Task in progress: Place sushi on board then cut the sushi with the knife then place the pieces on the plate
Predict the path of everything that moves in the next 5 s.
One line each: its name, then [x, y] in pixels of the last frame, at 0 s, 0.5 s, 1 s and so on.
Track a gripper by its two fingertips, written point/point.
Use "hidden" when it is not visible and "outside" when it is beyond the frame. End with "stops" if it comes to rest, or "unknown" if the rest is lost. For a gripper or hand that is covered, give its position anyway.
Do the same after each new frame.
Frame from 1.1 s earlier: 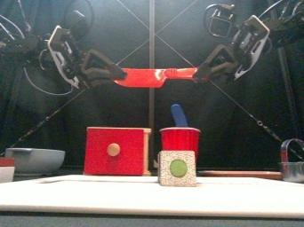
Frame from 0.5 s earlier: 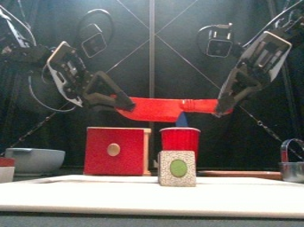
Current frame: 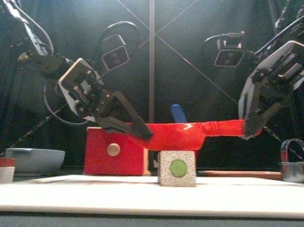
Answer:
red plastic knife: [187, 135] [188, 132] [187, 135] [187, 138] [187, 141] [188, 164] [187, 143] [191, 133] [192, 134] [189, 132] [188, 137]
left gripper: [152, 136]/[148, 136] [154, 133]/[150, 134] [153, 137]/[149, 137] [152, 141]/[148, 141] [152, 143]/[147, 143] [150, 165]/[146, 164] [150, 144]/[146, 144] [153, 133]/[149, 134] [154, 135]/[149, 135] [152, 134]/[148, 135] [151, 140]/[147, 141]
right gripper: [247, 136]/[243, 135] [246, 133]/[242, 133] [245, 137]/[241, 136] [243, 140]/[239, 140] [245, 145]/[241, 144] [248, 171]/[244, 169] [246, 149]/[242, 148] [254, 139]/[249, 139] [257, 139]/[252, 138] [254, 134]/[249, 133] [251, 139]/[247, 138]

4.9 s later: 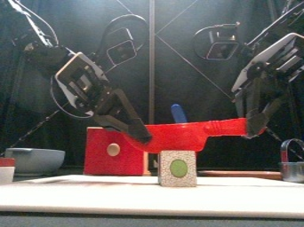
red plastic knife: [188, 136] [189, 145] [191, 158] [193, 157] [197, 138] [200, 120] [198, 132] [197, 147] [207, 159] [234, 146] [261, 134]
left gripper: [152, 139]/[147, 139] [150, 147]/[146, 147] [150, 159]/[146, 158] [151, 157]/[146, 156] [153, 137]/[148, 137] [155, 117]/[150, 118] [154, 131]/[149, 132] [153, 147]/[147, 148] [153, 150]/[149, 153] [157, 113]/[155, 124] [161, 77]/[161, 95]
right gripper: [251, 136]/[247, 136] [253, 151]/[248, 150] [260, 165]/[255, 164] [265, 166]/[259, 165] [272, 149]/[265, 148] [278, 133]/[271, 132] [275, 141]/[268, 140] [277, 155]/[270, 154] [279, 173]/[272, 171] outside outside

